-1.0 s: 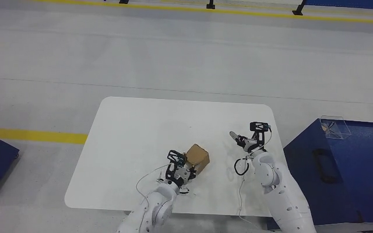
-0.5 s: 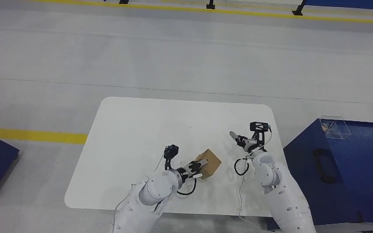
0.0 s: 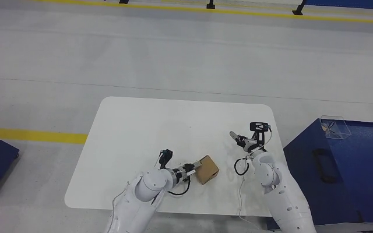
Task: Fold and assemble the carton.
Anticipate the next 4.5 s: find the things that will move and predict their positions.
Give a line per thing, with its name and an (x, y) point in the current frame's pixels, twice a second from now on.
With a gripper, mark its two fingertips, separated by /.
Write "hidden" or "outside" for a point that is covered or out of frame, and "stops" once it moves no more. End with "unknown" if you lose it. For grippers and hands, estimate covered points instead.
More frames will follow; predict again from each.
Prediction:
robot's left gripper: (188, 176)/(201, 162) (181, 153)/(207, 152) (214, 160)/(215, 160) (211, 159)/(211, 159) (212, 160)/(212, 160) (209, 148)/(209, 148) (188, 145)/(215, 152) (184, 147)/(218, 155) stops

